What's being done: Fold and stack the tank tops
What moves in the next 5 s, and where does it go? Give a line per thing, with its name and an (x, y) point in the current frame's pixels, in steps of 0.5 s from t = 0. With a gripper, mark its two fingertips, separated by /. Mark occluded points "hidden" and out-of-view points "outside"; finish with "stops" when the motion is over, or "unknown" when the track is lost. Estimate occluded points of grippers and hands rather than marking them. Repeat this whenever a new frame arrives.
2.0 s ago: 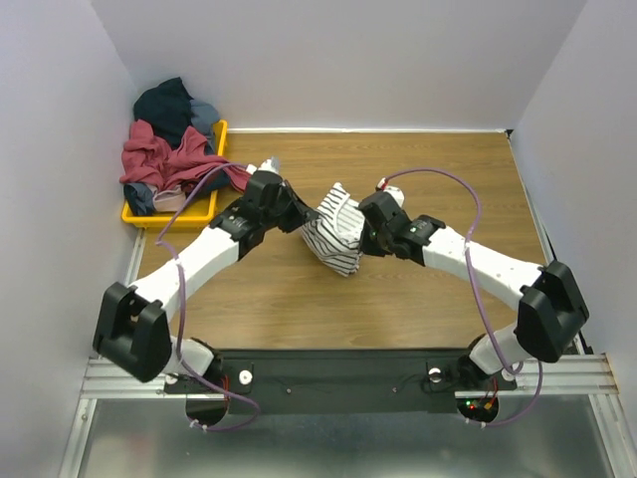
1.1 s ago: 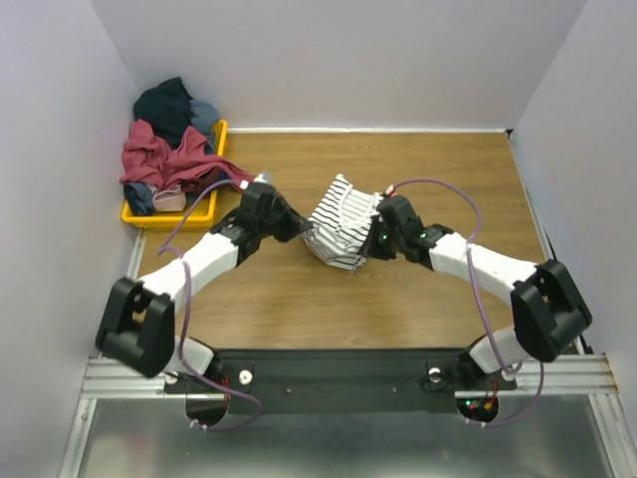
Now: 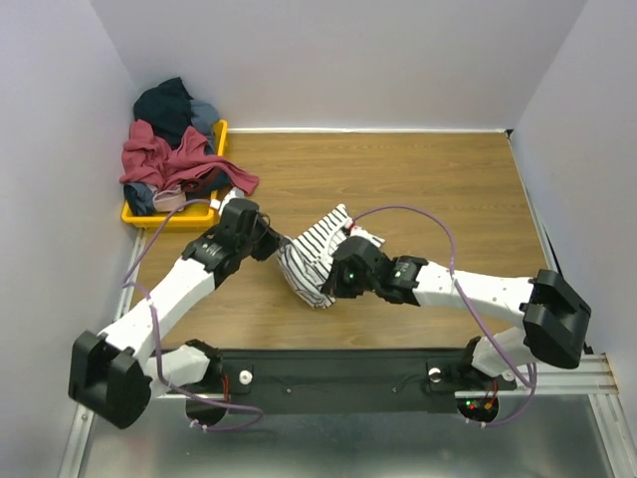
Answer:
black and white striped tank top: (323, 257) (335, 228) (325, 238) (317, 247) (317, 247) (317, 247) (317, 247) (298, 254) (276, 259) (300, 251) (318, 241)
robot's left gripper: (285, 240)/(285, 240) (316, 207)/(316, 207) (271, 232)/(271, 232) (231, 269)/(243, 254) (243, 285)/(255, 271) (248, 281)/(259, 267) (249, 270)/(252, 266) (228, 255)/(230, 252) (222, 225)/(224, 222) (269, 202)/(271, 200) (311, 195)/(313, 194)
robot's right gripper: (322, 290)/(322, 290) (351, 260)/(351, 260) (307, 291)/(307, 291) (277, 330)/(293, 325) (276, 316)/(293, 304) (281, 323)/(296, 308) (286, 314)/(292, 308) (252, 313)/(253, 311) (223, 296)/(224, 295) (273, 265)/(274, 265) (325, 256)/(326, 257)

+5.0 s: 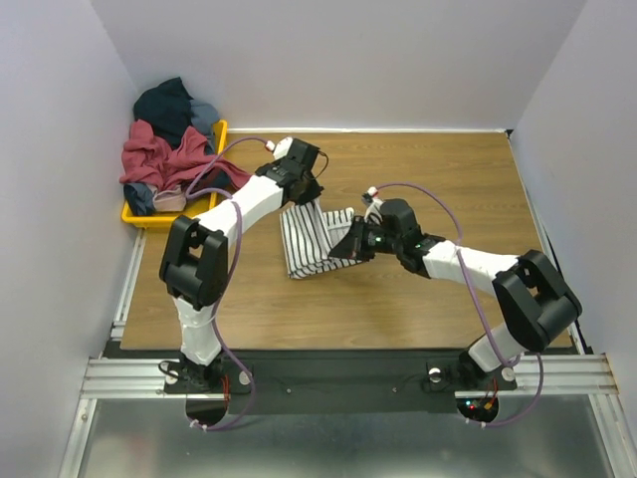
black and white striped tank top: (320, 240) (331, 242) (340, 231) (344, 229) (348, 228) (351, 227) (350, 224) (384, 198) (452, 166) (481, 159) (491, 160)
robot's left gripper: (313, 195)/(315, 194) (337, 206)/(340, 205) (342, 173)/(363, 164) (303, 215)/(317, 206) (304, 237)/(319, 229) (309, 234)/(325, 227) (276, 204)/(291, 193) (273, 215)/(289, 205) (277, 221)/(294, 213) (280, 228)/(298, 222) (280, 223)/(297, 217)
robot's right gripper: (328, 257)/(329, 257) (357, 261)/(359, 262) (369, 244)/(385, 251) (363, 231)/(381, 235) (366, 225)/(375, 226) (376, 223)/(399, 227) (332, 237)/(357, 236) (372, 206)/(397, 210) (437, 170)/(463, 179) (470, 164)/(498, 173) (465, 155)/(496, 165)

